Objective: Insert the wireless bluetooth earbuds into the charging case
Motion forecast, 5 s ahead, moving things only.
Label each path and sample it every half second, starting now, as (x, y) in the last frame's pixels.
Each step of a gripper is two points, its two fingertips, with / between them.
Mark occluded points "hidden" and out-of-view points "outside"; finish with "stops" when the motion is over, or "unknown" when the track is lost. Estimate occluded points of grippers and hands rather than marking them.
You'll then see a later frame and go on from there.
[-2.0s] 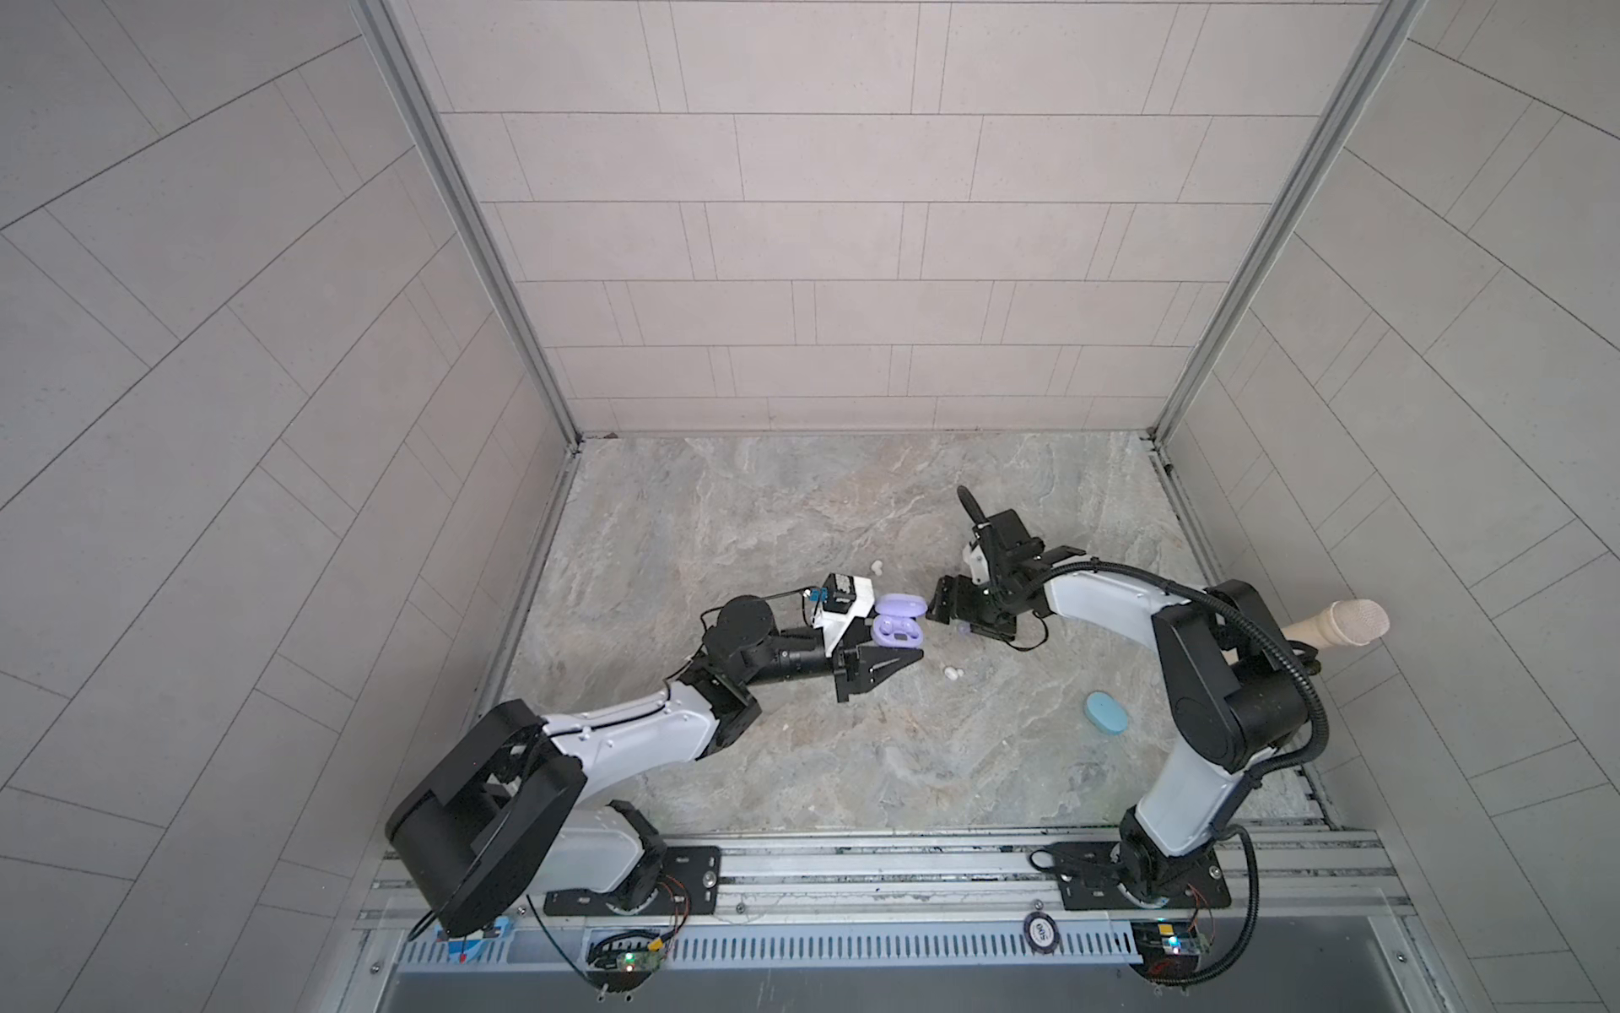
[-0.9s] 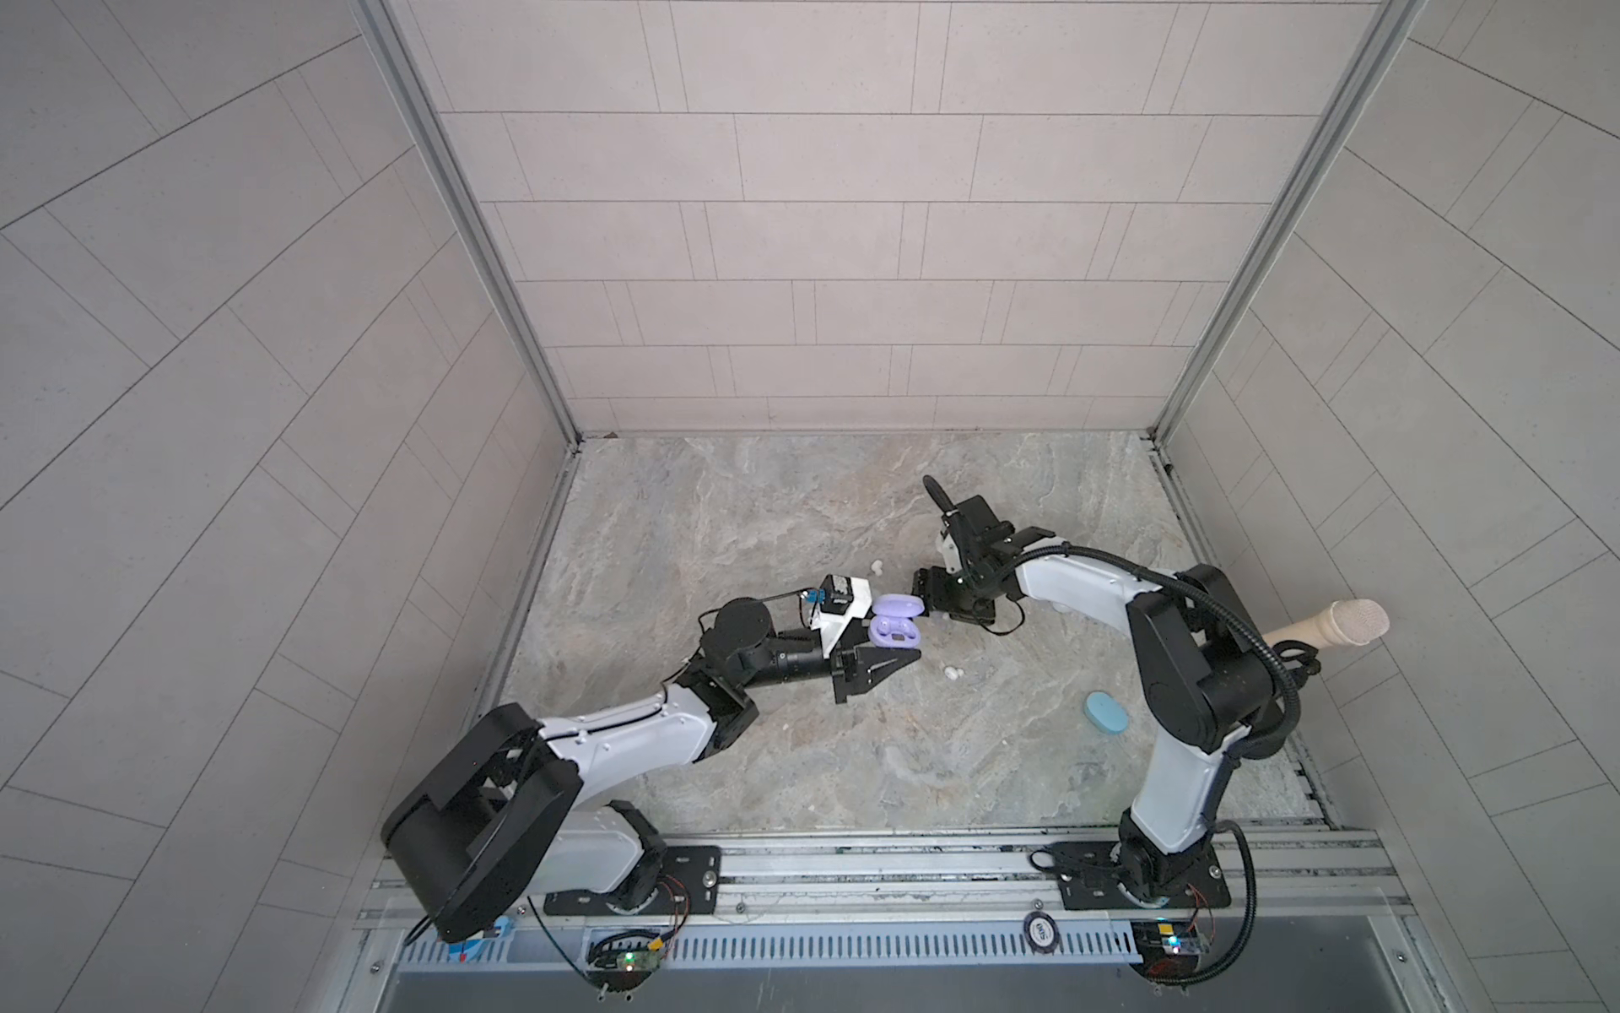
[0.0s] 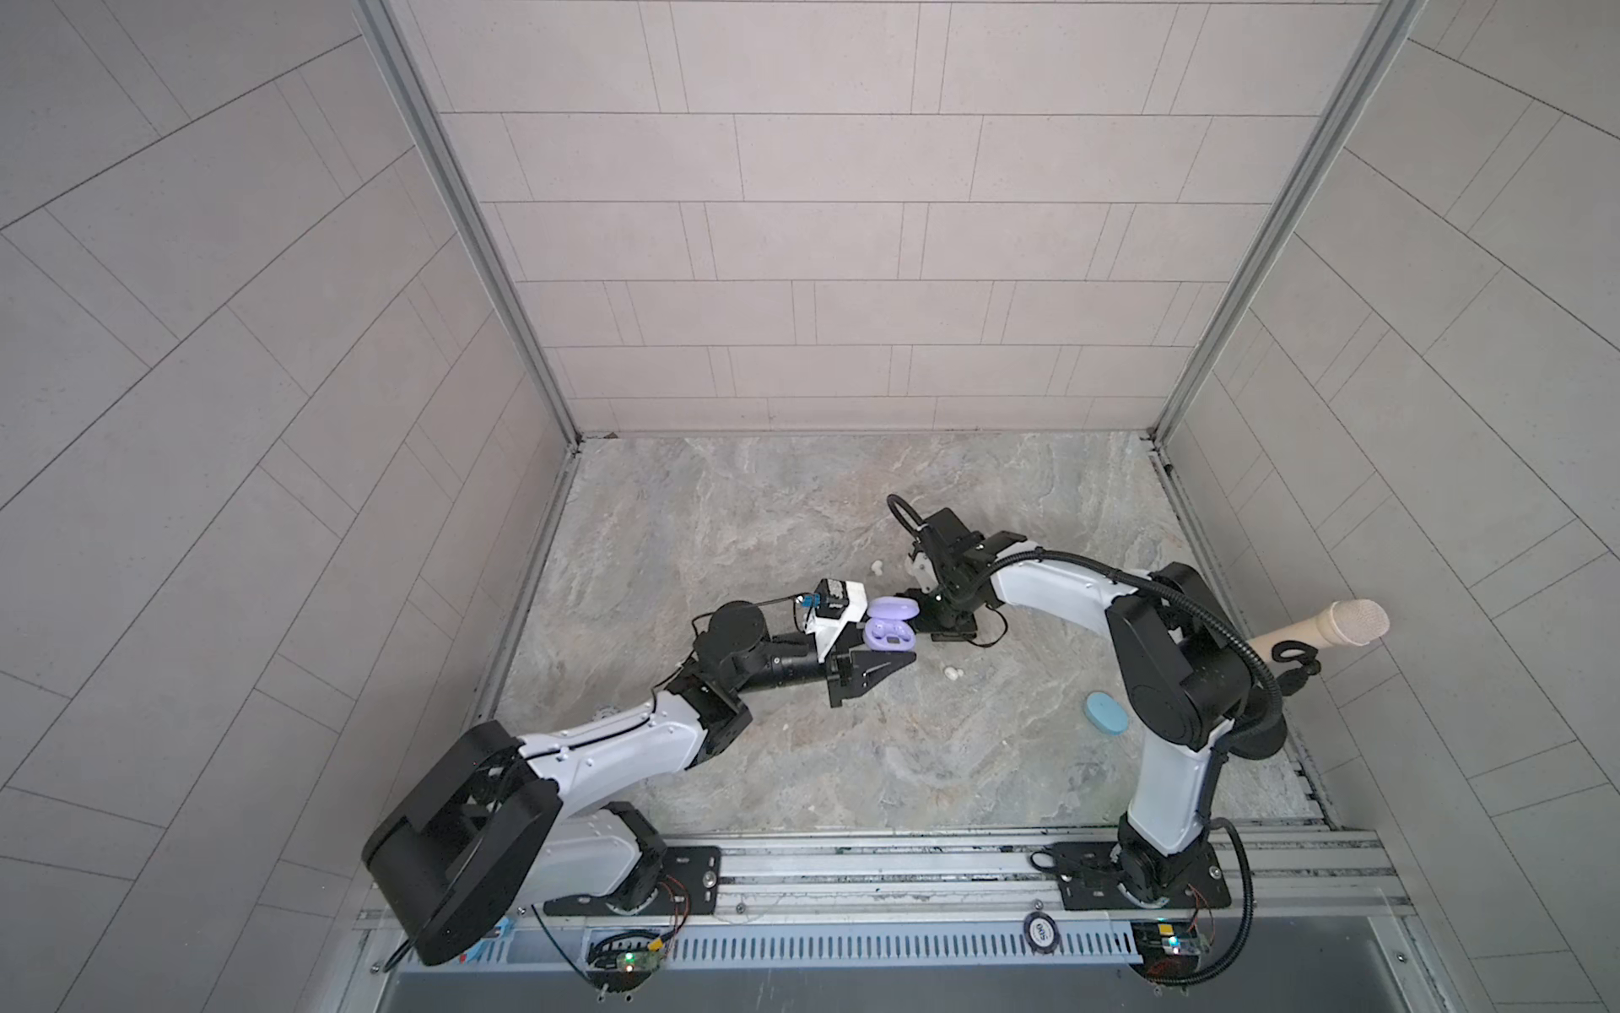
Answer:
purple charging case: (891, 626) (886, 628) (884, 628) (880, 628) (869, 632) (854, 639) (844, 642) stops
left gripper: (916, 656)/(909, 633) (912, 661)/(904, 636) (909, 661)/(902, 636) (907, 659)/(897, 636) (897, 662)/(886, 639) (882, 669)/(872, 644) (873, 671)/(862, 648) stops
right gripper: (901, 623)/(901, 598) (894, 604)/(896, 586) (888, 607)/(888, 587) (886, 615)/(884, 593) (890, 630)/(889, 605) (886, 674)/(878, 639) (889, 675)/(877, 642) (892, 676)/(877, 646) (918, 666)/(903, 636) (923, 659)/(910, 627) (904, 658)/(896, 630)

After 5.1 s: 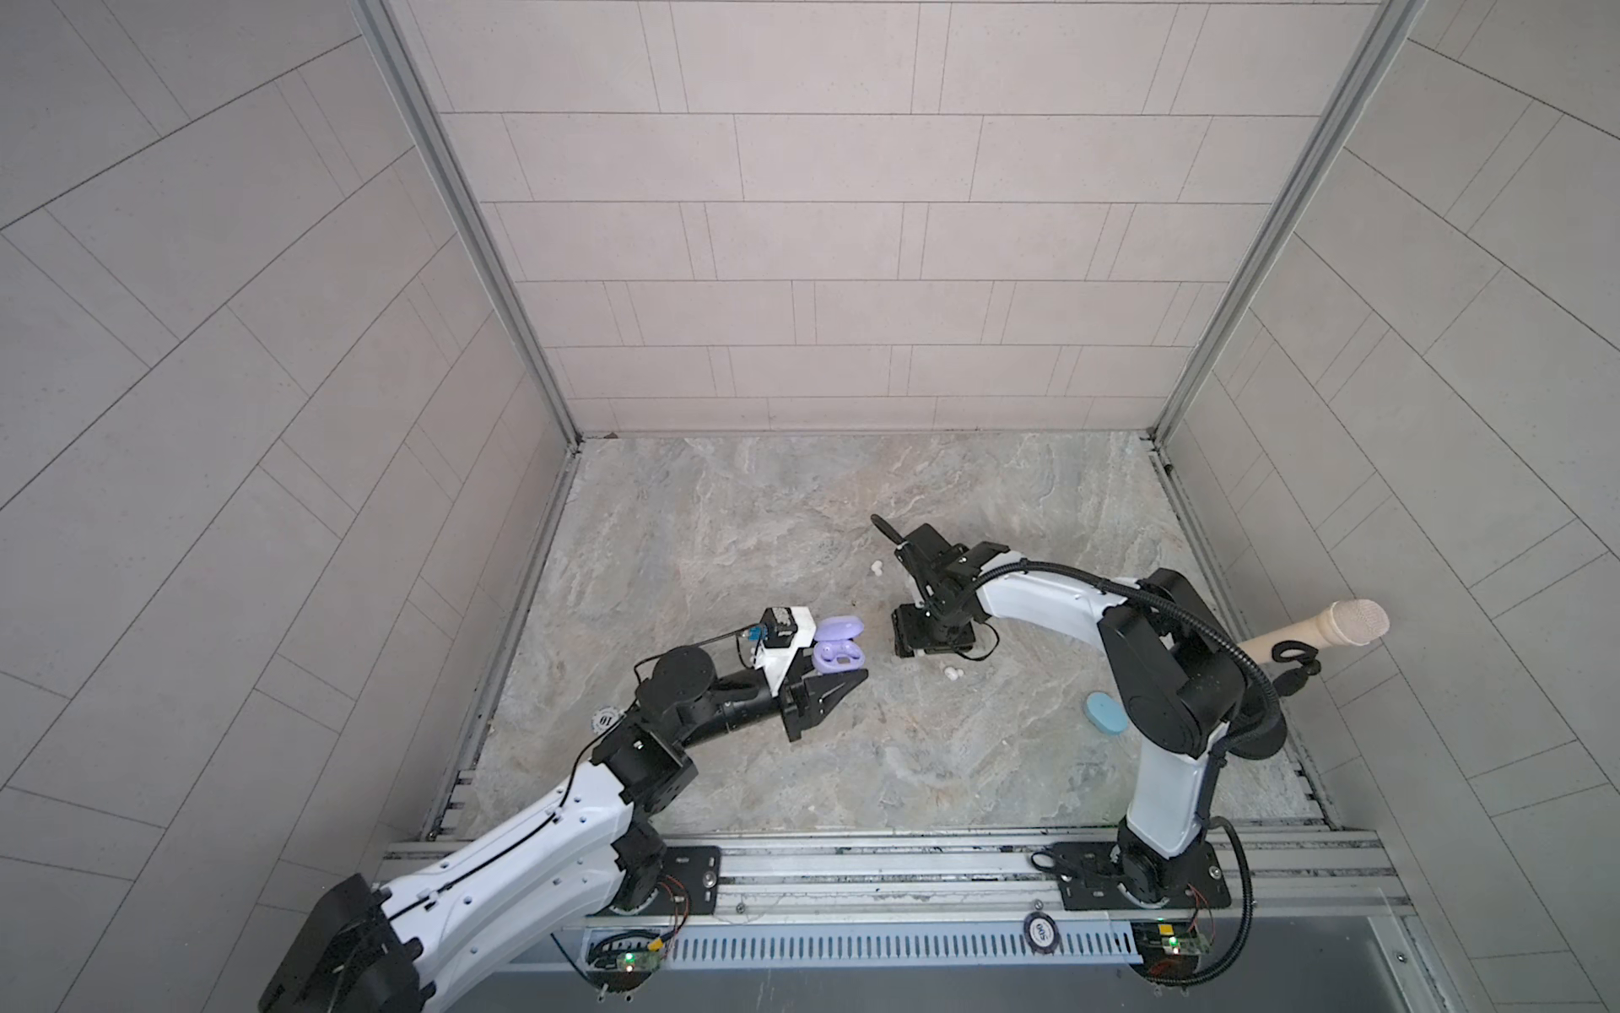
right gripper: (901, 658)/(894, 631) (889, 652)/(887, 631) (880, 656)/(878, 635) (875, 650)/(871, 631) (876, 648)/(871, 633) (868, 654)/(863, 637) (861, 648)/(856, 633) (871, 651)/(863, 636) (876, 656)/(866, 641) stops

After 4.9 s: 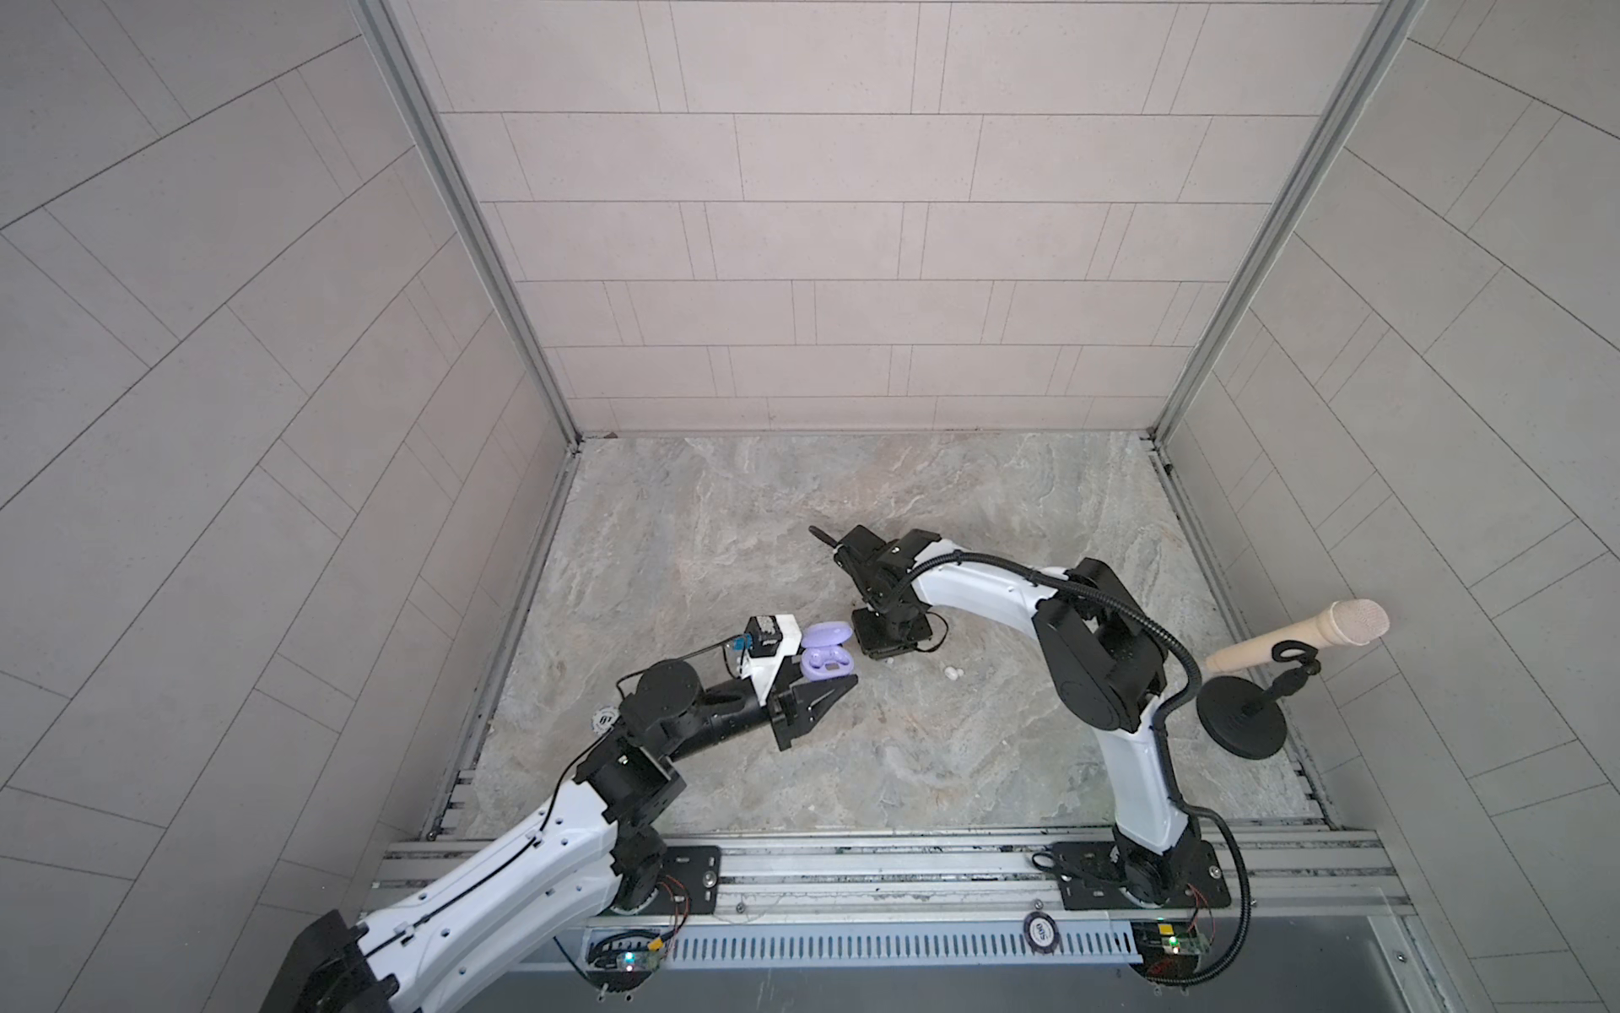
purple charging case: (828, 651) (832, 653) (857, 651) (918, 609) (950, 585) (958, 592) (962, 599) stops
left gripper: (858, 679)/(845, 656) (862, 681)/(850, 658) (887, 679)/(875, 656) (946, 642)/(936, 619) (975, 621)/(968, 596) (981, 629)/(976, 604) (987, 637)/(979, 612) stops
right gripper: (876, 658)/(871, 651) (884, 656)/(879, 649) (923, 630)/(920, 623) (981, 593)/(981, 588) (1004, 595)/(1004, 590) (994, 595)/(994, 590) (981, 604)/(981, 599) (973, 610)/(973, 605) stops

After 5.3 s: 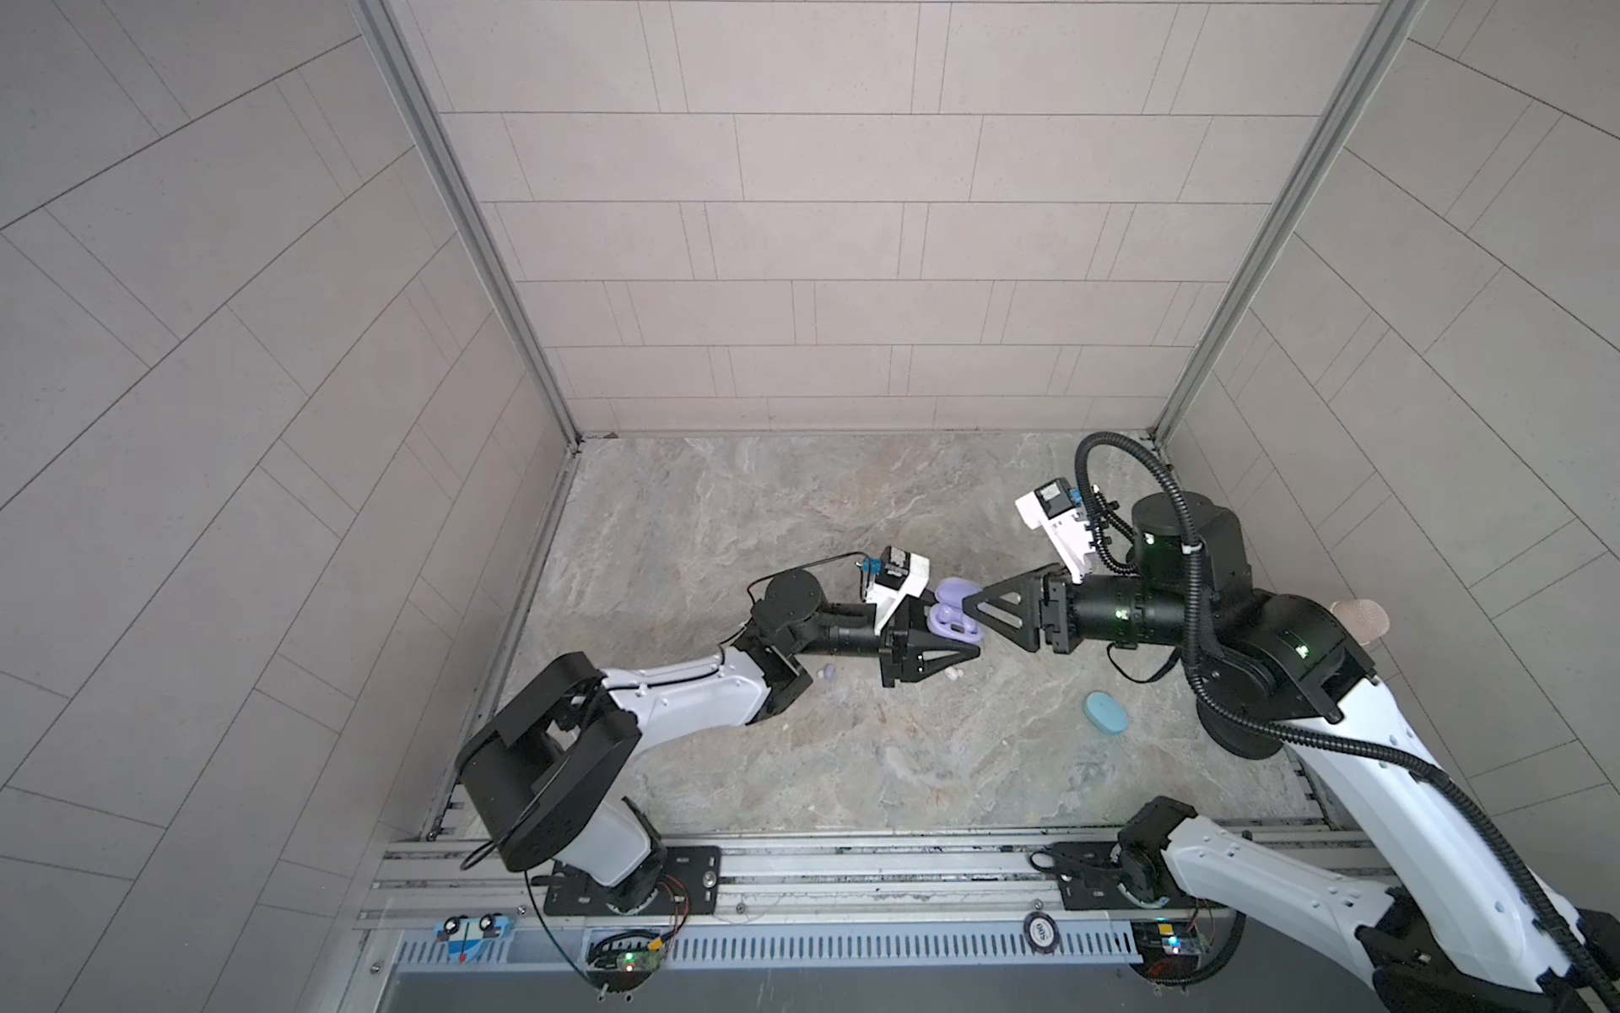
purple charging case: (957, 610) (899, 575) (838, 533) (802, 501) (783, 480) (782, 479) (787, 482) stops
left gripper: (982, 651)/(975, 623) (928, 609)/(918, 584) (871, 562)/(859, 539) (835, 526)/(823, 506) (816, 505)/(804, 487) (815, 504)/(802, 486) (820, 507)/(807, 489) stops
right gripper: (962, 605)/(962, 598) (962, 653)/(961, 644) (917, 702)/(910, 689) (863, 719)/(850, 700) (820, 710)/(801, 682) (845, 692)/(826, 664) (865, 675)/(849, 648) (856, 664)/(844, 642) (841, 667)/(831, 650) stops

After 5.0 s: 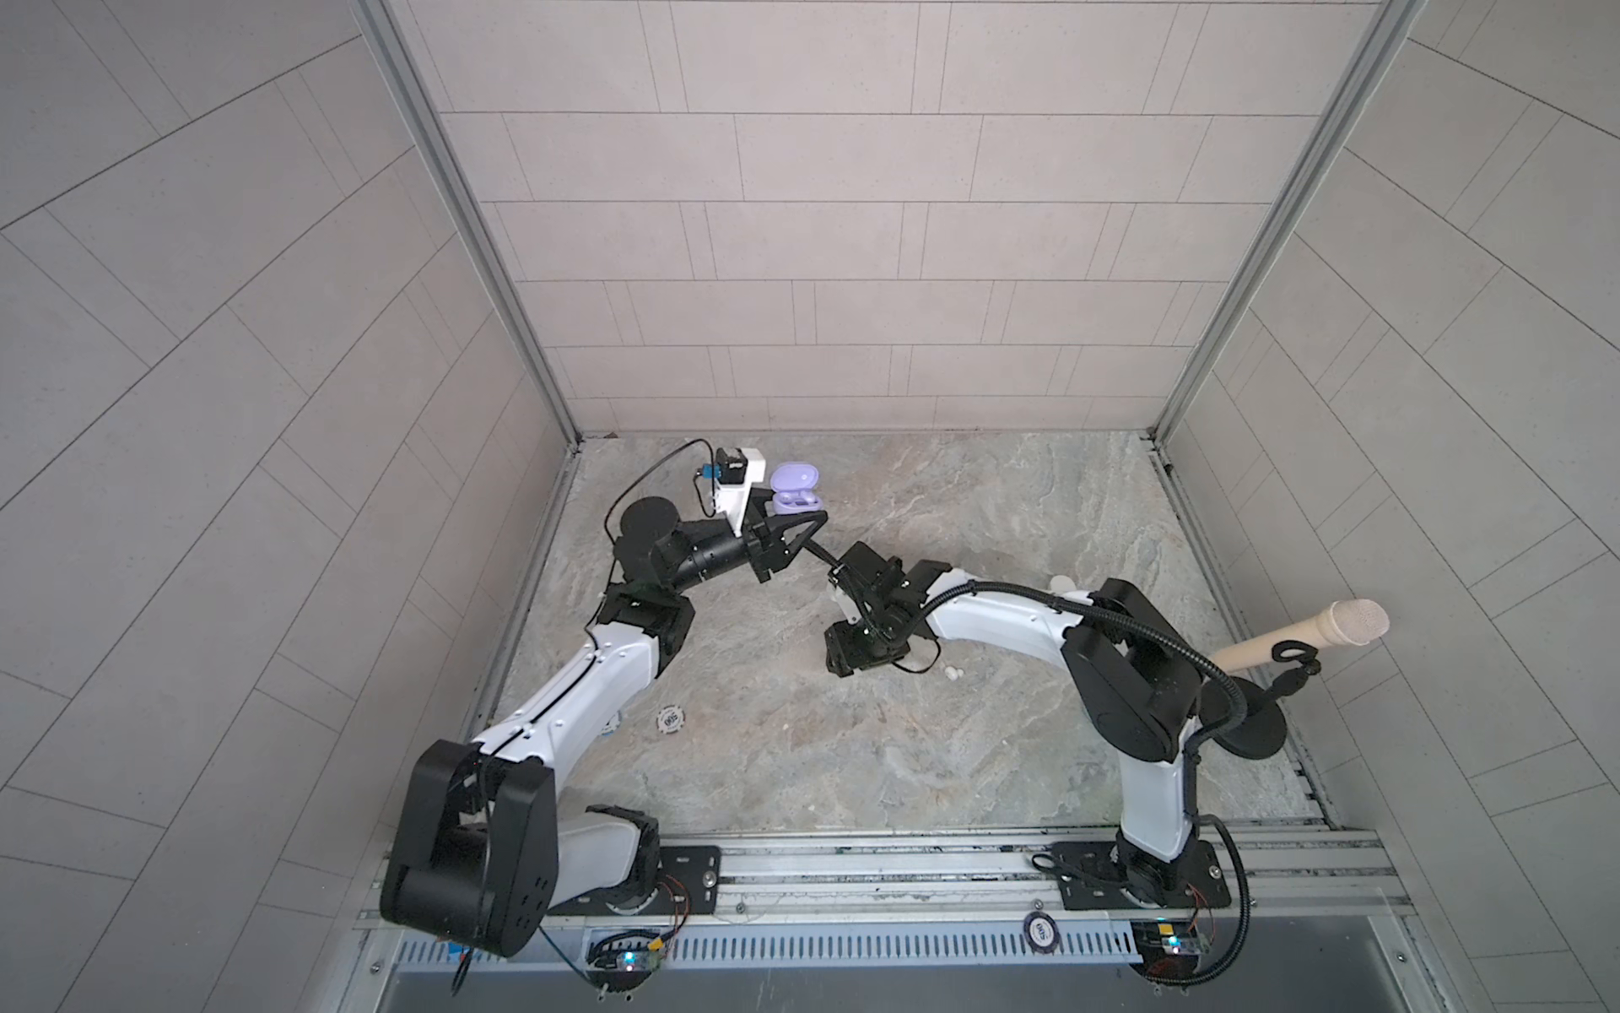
purple charging case: (795, 489) (795, 489) (795, 489) (795, 489) (797, 489) (809, 494) (840, 513) (887, 542) (929, 551) (959, 550) (964, 552)
first purple earbud: hidden hidden hidden hidden hidden hidden hidden (894, 555) (926, 565) hidden hidden
left gripper: (828, 514)/(815, 494) (828, 514)/(815, 494) (828, 514)/(815, 494) (828, 514)/(815, 494) (830, 514)/(817, 495) (841, 520)/(829, 501) (870, 542)/(858, 521) (915, 573)/(904, 550) (956, 586)/(947, 562) (985, 588)/(977, 562) (987, 590)/(981, 564)
right gripper: (838, 676)/(828, 661) (828, 671)/(818, 656) (825, 673)/(815, 661) (824, 676)/(818, 667) (830, 677)/(825, 669) (863, 671)/(859, 664) (911, 635)/(910, 628) (947, 575)/(947, 569) (955, 550)/(955, 543) stops

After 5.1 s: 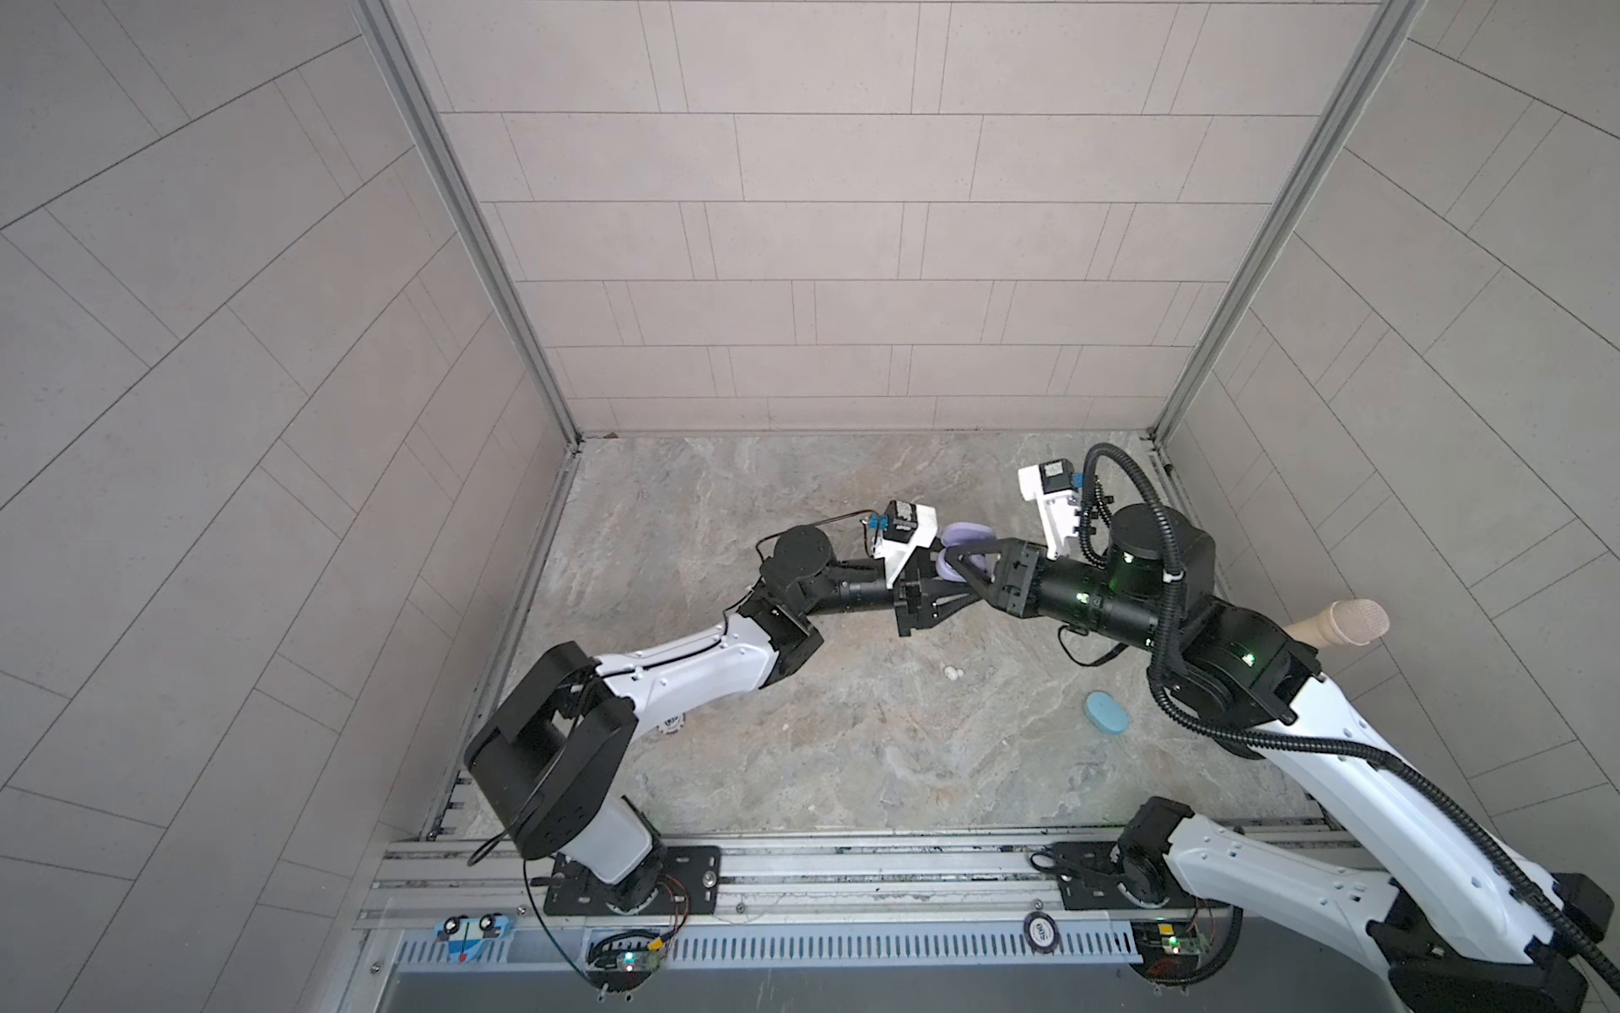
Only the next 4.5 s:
purple charging case: (964, 552) (962, 554) (962, 557) (960, 563) (959, 569) (956, 578) (952, 597) (945, 612) stops
left gripper: (987, 590)/(982, 565) (987, 592)/(980, 567) (987, 595)/(980, 570) (986, 600)/(978, 574) (984, 604)/(976, 579) (982, 609)/(975, 584) (979, 619)/(972, 593) (971, 632)/(965, 607) stops
right gripper: (944, 557)/(944, 550) (944, 560)/(944, 552) (944, 562)/(947, 552) (962, 540)/(964, 531) (970, 526)/(971, 518) (959, 544)/(959, 537) (953, 579)/(954, 571) (935, 591)/(941, 579) stops

